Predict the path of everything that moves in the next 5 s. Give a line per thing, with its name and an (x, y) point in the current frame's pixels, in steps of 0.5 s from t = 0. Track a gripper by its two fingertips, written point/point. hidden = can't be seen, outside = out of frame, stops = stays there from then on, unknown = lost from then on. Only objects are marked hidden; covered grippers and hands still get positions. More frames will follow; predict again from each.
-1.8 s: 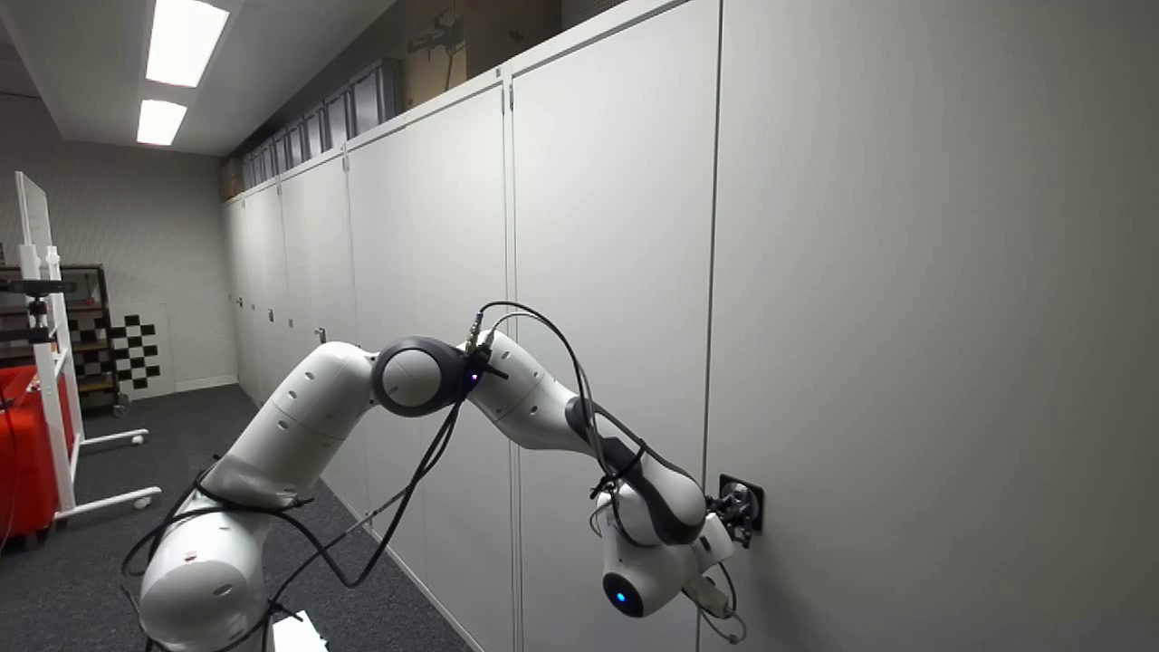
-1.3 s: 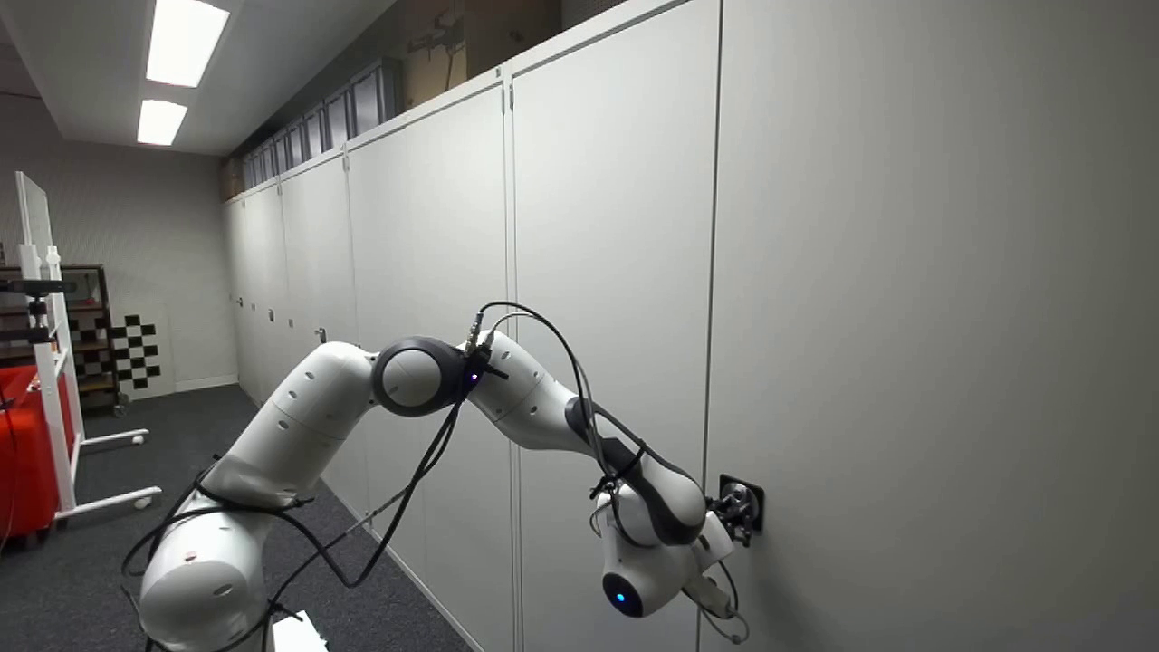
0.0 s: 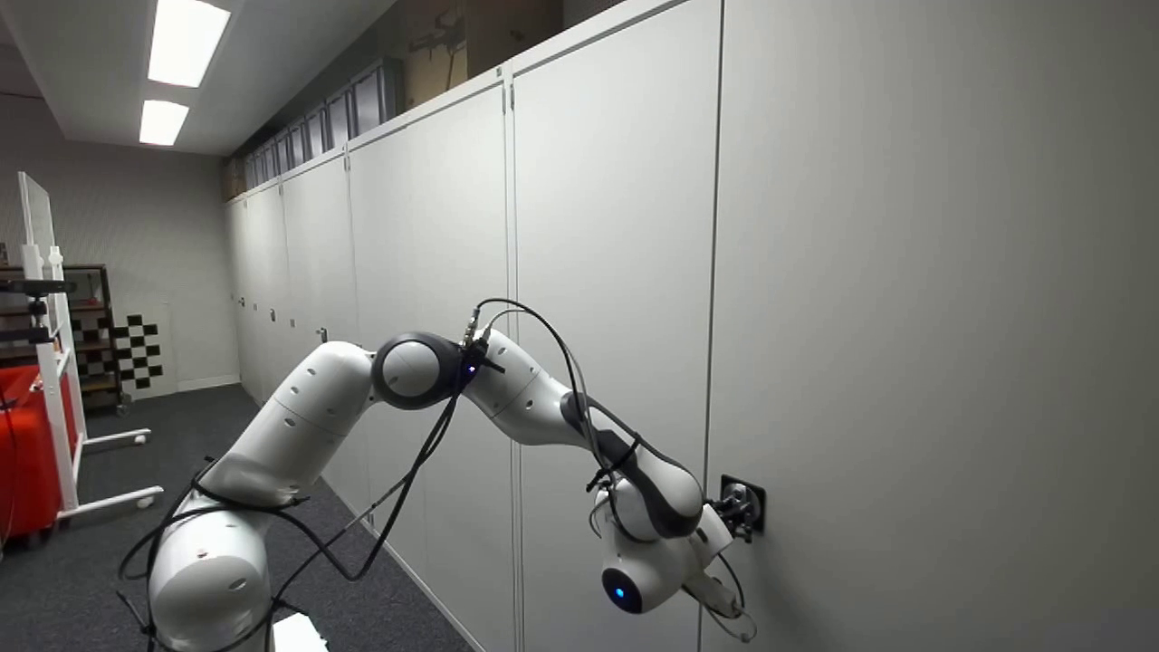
gripper: (747, 508)/(732, 503) (747, 508)/(732, 503) (756, 511)/(732, 503) (771, 519)/(728, 501) (782, 536)/(739, 509) (757, 535)/(716, 500) (716, 512)/(684, 468) (684, 477)/(664, 426) (665, 438)/(660, 383) (638, 398)/(647, 345) (615, 378)/(636, 331)

